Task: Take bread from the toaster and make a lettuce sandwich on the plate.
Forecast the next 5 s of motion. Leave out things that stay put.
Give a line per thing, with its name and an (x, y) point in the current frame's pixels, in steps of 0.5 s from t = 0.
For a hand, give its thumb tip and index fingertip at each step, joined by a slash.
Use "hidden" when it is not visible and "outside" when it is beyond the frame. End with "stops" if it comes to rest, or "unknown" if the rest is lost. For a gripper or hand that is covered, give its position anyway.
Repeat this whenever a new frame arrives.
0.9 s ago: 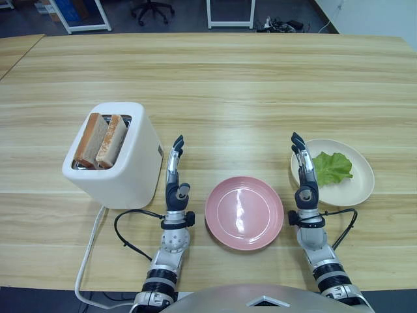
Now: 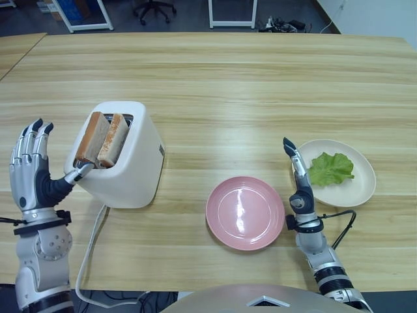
bread slice with brown crust: (96, 142) (96, 142) (100, 138) (107, 105) (190, 159) (245, 214) (246, 220) stops
green lettuce leaf: (329, 170) (329, 170) (329, 170) (329, 170) (329, 170) (329, 170) (336, 170) (328, 175) (293, 190) (257, 205) (245, 212)
pink plate: (245, 213) (245, 213) (245, 213) (245, 213) (245, 213) (245, 219) (247, 222) stops
left robot hand: (93, 165)/(51, 124) (102, 160)/(72, 128) (97, 146)/(85, 136) (82, 114)/(69, 108) (168, 155)/(161, 147) (233, 203)/(231, 188) (235, 219)/(236, 186) (229, 223)/(229, 172) (214, 211)/(207, 158) (200, 199)/(185, 143) (174, 186)/(144, 127)
right robot hand: (294, 202)/(285, 145) (288, 201)/(280, 147) (285, 202)/(277, 150) (288, 197)/(284, 146) (319, 183)/(328, 137) (337, 178)/(356, 141) (341, 181)/(354, 158) (333, 186)/(337, 173) (301, 196)/(299, 183) (268, 206)/(260, 194) (260, 216)/(252, 194)

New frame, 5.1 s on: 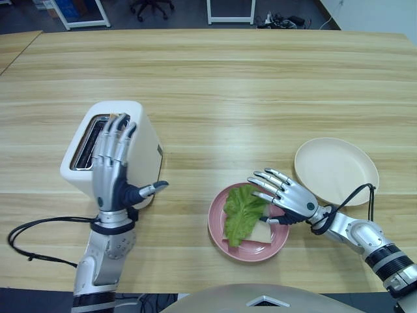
bread slice with brown crust: (248, 220) (248, 220) (248, 220) (248, 220) (248, 220) (247, 219) (246, 217) (247, 207) (248, 202) (244, 193) (245, 189)
bread slice with mottled crust: (114, 144) (114, 144) (108, 140) (78, 95) (173, 156) (245, 210) (246, 211) (251, 209) (253, 202) (248, 191) (250, 187)
green lettuce leaf: (244, 213) (244, 213) (244, 213) (244, 213) (244, 213) (244, 211) (242, 207) (243, 201) (242, 197) (238, 188) (238, 183)
pink plate: (249, 222) (249, 222) (249, 222) (249, 222) (249, 222) (248, 221) (247, 218) (246, 211) (248, 205) (244, 195) (243, 191)
left robot hand: (168, 184)/(135, 124) (113, 164)/(65, 119) (106, 150)/(93, 138) (65, 105)/(49, 99) (156, 152)/(149, 143) (231, 195)/(229, 183) (236, 193)/(233, 183) (243, 192)/(241, 182) (245, 198)/(244, 152) (223, 221)/(222, 162) (223, 254)/(226, 245)
right robot hand: (260, 218)/(252, 193) (265, 230)/(251, 184) (264, 231)/(250, 185) (266, 227)/(257, 178) (273, 234)/(265, 172) (273, 247)/(260, 182) (267, 261)/(245, 203) (269, 273)/(241, 223) (267, 257)/(243, 212) (261, 244)/(245, 206) (278, 236)/(273, 227)

